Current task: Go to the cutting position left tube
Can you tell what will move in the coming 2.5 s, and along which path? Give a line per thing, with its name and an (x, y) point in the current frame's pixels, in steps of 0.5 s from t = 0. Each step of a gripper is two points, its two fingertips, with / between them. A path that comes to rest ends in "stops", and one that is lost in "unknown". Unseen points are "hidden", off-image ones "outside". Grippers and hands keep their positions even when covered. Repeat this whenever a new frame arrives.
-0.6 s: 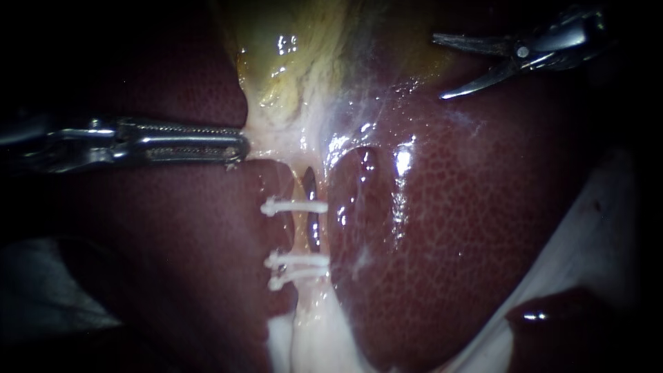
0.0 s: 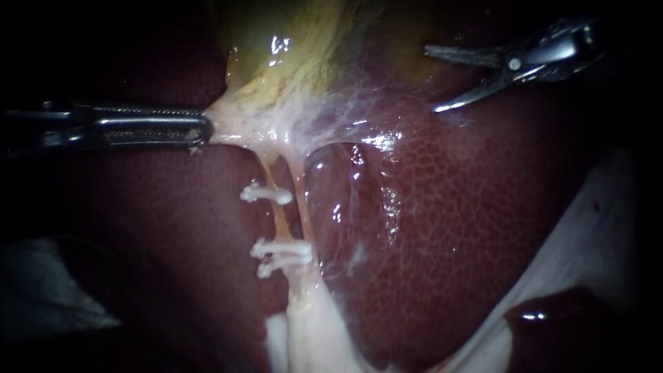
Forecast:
left gripper: (211, 125)/(209, 138) (214, 127)/(212, 139) (217, 131)/(215, 142) (219, 134)/(217, 145) stops
right gripper: (425, 50)/(433, 110) (330, 175)/(340, 239) (308, 192)/(314, 251) (286, 209)/(288, 262) (259, 220)/(260, 271) (224, 225)/(230, 276)

